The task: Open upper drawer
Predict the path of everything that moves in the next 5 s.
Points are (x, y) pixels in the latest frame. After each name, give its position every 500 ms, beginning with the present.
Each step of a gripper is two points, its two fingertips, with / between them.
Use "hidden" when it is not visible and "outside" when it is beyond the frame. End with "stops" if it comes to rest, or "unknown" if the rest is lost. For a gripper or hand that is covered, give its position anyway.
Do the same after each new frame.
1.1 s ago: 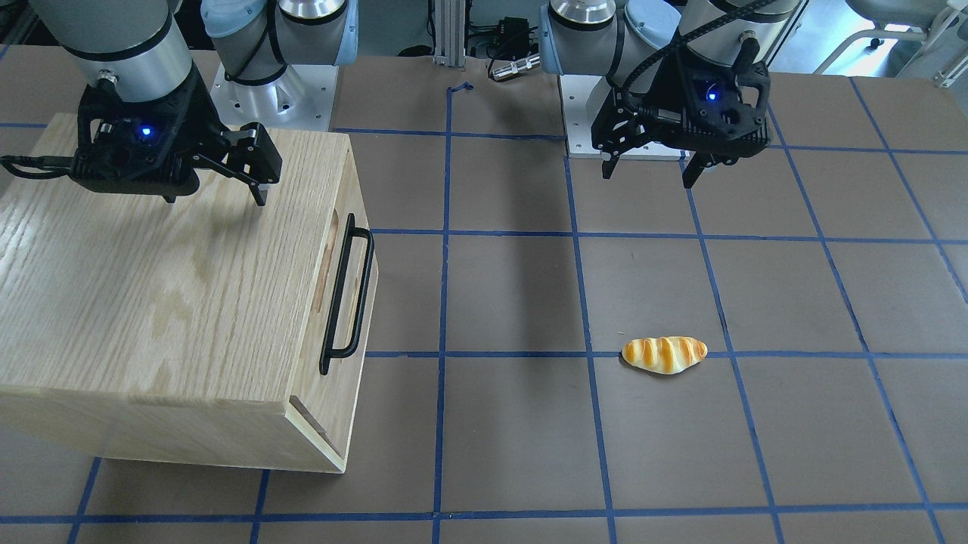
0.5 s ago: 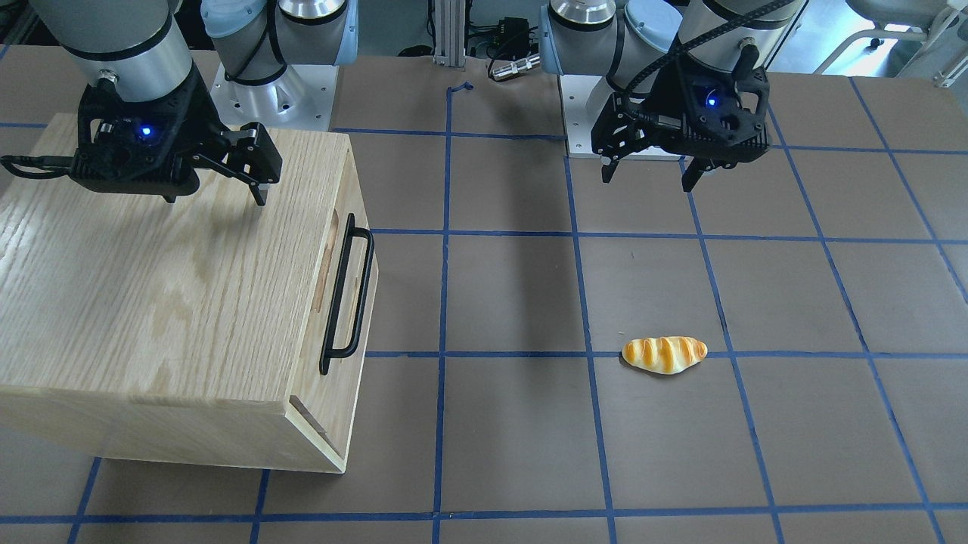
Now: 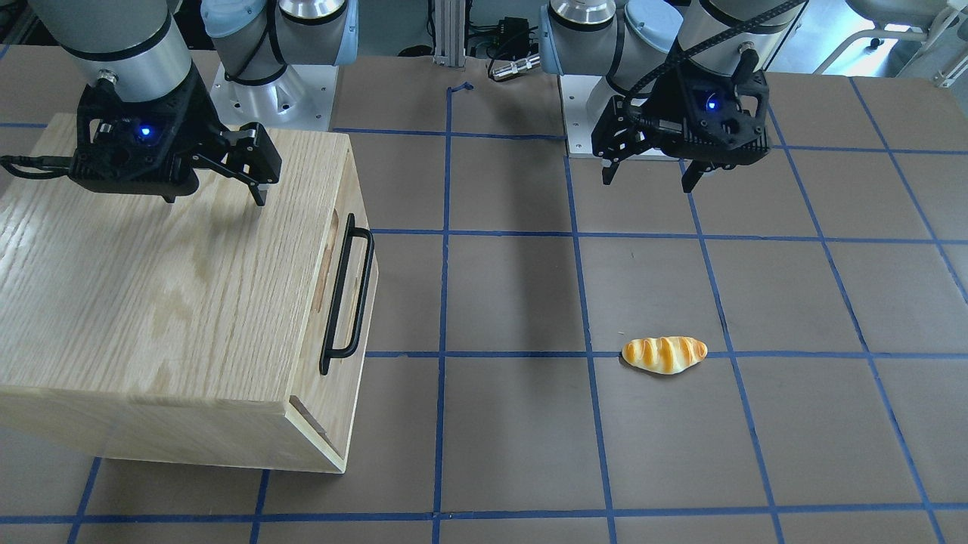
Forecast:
wooden drawer with black handle: (242, 293) (242, 293) (242, 293) (242, 293) (242, 293) (242, 293) (250, 294) (260, 295) (271, 296) (282, 296) (307, 297)
robot's left gripper: (685, 180)/(610, 176) (687, 180)/(612, 179) (628, 225)/(559, 224) (513, 281)/(447, 281) (442, 292)/(377, 289) (426, 290)/(361, 286) (434, 297)/(370, 294) (439, 298)/(374, 295) (452, 302)/(387, 299) (463, 305)/(398, 300) (478, 308)/(414, 304)

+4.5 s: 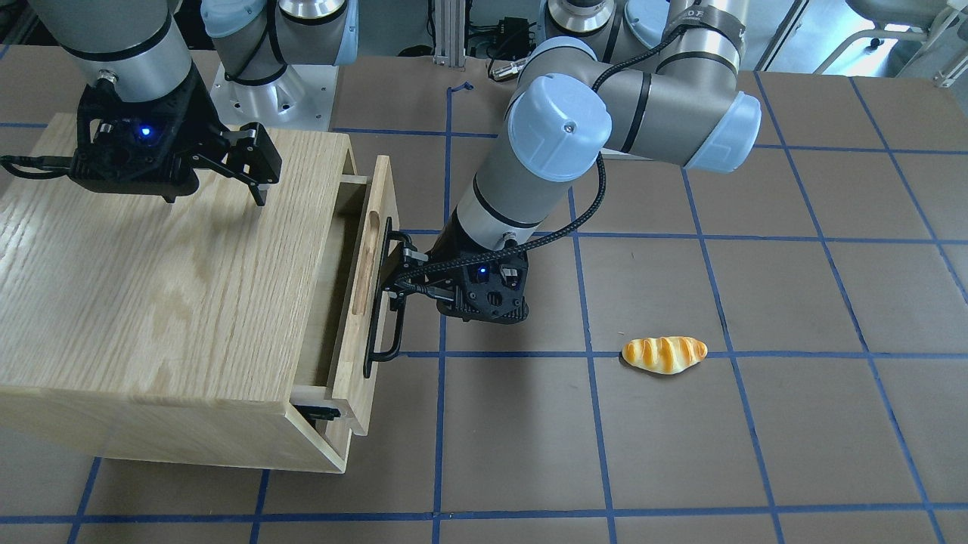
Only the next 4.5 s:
wooden drawer with black handle: (283, 296) (308, 297) (334, 298) (358, 298) (382, 299) (389, 299) stops
robot's left gripper: (464, 305)/(399, 301) (480, 308)/(415, 304) (507, 305)/(444, 303) (535, 305)/(473, 303) (559, 306)/(497, 304) (571, 297)/(509, 296) (609, 231)/(542, 228) (699, 184)/(626, 189) (713, 180)/(638, 185) (719, 182)/(642, 187)

